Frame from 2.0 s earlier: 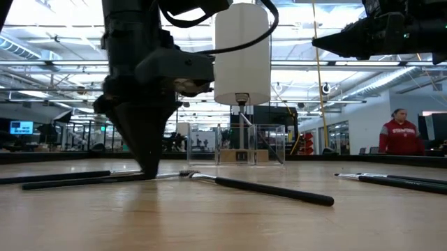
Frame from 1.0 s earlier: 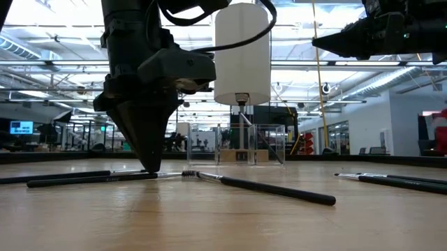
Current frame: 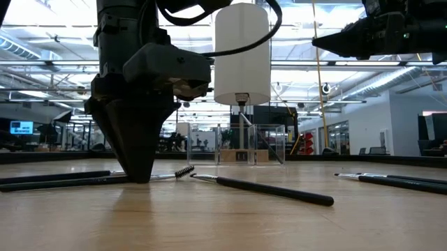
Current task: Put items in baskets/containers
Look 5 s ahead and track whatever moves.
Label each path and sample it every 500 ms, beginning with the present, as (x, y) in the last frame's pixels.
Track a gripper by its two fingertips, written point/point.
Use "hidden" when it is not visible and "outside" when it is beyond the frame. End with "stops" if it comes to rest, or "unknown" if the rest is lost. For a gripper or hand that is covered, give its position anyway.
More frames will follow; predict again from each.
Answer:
black spoolie brush: (96, 181) (110, 180) (125, 179) stops
robot's left gripper: (125, 207)/(130, 210) (121, 219)/(122, 219) (161, 174)/(161, 174) (159, 167)/(159, 167) (169, 126)/(171, 126) (178, 133)/(191, 131) (155, 165)/(165, 169) (142, 180)/(150, 187) (152, 198)/(158, 204) (156, 197)/(161, 202) (157, 195)/(163, 200)

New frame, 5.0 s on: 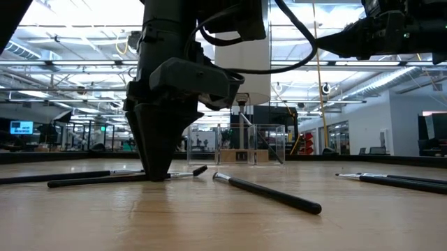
black spoolie brush: (127, 178) (127, 178) (127, 178) (128, 178) (129, 178) (130, 178) (132, 178) (133, 178) (136, 177) (149, 177) (147, 175)
robot's left gripper: (157, 195)/(163, 200) (154, 193)/(161, 199) (169, 175)/(176, 177) (167, 173)/(175, 176) (152, 172)/(160, 176) (150, 196)/(161, 200) (150, 199)/(160, 203) (151, 202)/(152, 203) (169, 182)/(169, 182) (179, 172)/(179, 172) (206, 102)/(206, 102)

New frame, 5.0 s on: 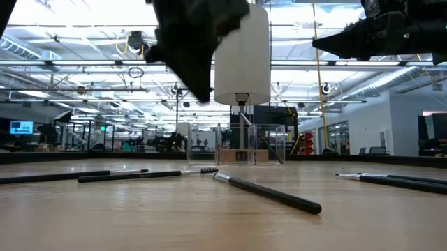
robot's left gripper: (206, 102)/(206, 102) (186, 131)/(191, 130) (166, 154)/(177, 157) (161, 172)/(174, 175) (165, 198)/(169, 200) (177, 181)/(178, 181) (181, 165)/(182, 165) (183, 139)/(184, 139) (163, 161)/(174, 165) (165, 184)/(174, 187) (172, 196)/(175, 198)

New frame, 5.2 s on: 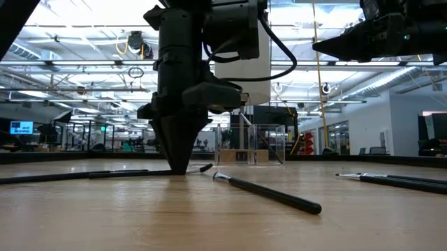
black spoolie brush: (150, 173) (150, 173) (151, 172) (152, 172) (151, 172) (151, 172) (151, 172) (151, 172) (140, 173) (114, 176) (94, 179)
black flat makeup brush: (68, 176) (68, 176) (68, 176) (68, 176) (62, 174) (56, 172) stops
robot's left gripper: (173, 197)/(175, 198) (178, 193)/(179, 193) (186, 177)/(186, 177) (169, 176)/(170, 176) (162, 164)/(162, 164) (163, 164)/(165, 165) (186, 164)/(186, 165) (164, 165)/(165, 165) (174, 173)/(188, 174) (137, 170)/(152, 170) (134, 109)/(156, 95)
robot's right gripper: (315, 49)/(315, 49) (315, 49)/(315, 49) (315, 49)/(315, 49) (315, 49)/(315, 49) (315, 49)/(315, 49) (315, 49)/(315, 49) (315, 54)/(315, 54) (314, 60)/(314, 60) (315, 66)/(315, 66) (315, 59)/(315, 59) (314, 56)/(314, 56)

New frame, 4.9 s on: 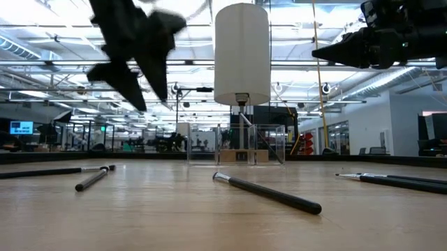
black spoolie brush: (94, 179) (94, 179) (94, 179) (87, 179) (75, 178) (83, 176) (87, 176) (109, 168) (157, 127) (203, 57) (235, 49)
robot's left gripper: (146, 113)/(165, 101) (95, 117)/(126, 97) (65, 169)/(101, 162) (81, 180)/(111, 177) (100, 179)/(106, 179) (117, 180)/(120, 180) (122, 175)/(123, 175) (128, 170)/(129, 170) (176, 119)/(178, 119) (217, 42)/(218, 41) (238, 44)/(239, 44)
robot's right gripper: (314, 56)/(314, 56) (314, 49)/(314, 49) (315, 39)/(315, 39) (315, 39)/(315, 39) (315, 37)/(315, 37) (315, 38)/(315, 38) (315, 38)/(315, 38) (315, 38)/(315, 38) (315, 38)/(315, 38) (315, 37)/(315, 37) (315, 42)/(315, 42)

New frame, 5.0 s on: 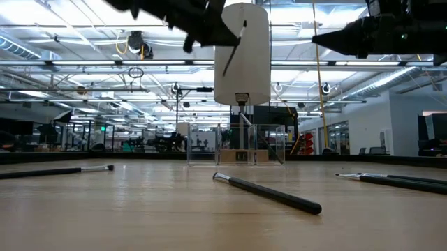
black spoolie brush: (235, 49) (222, 71) (215, 97) (214, 118) (211, 127) (208, 137) stops
robot's left gripper: (238, 44)/(239, 44) (218, 66)/(219, 65) (220, 93)/(220, 93) (218, 112)/(219, 111) (217, 116)/(218, 116) (214, 103)/(220, 99) (159, 52)/(159, 52) (139, 44)/(139, 44) (140, 60)/(140, 60) (141, 68)/(141, 68) (141, 63)/(141, 63)
robot's right gripper: (315, 42)/(315, 42) (315, 45)/(315, 45) (315, 44)/(315, 44) (315, 45)/(315, 45) (315, 43)/(315, 43) (315, 42)/(315, 42) (313, 51)/(313, 51) (315, 33)/(315, 33) outside (368, 60)/(368, 60) (404, 143)/(404, 142)

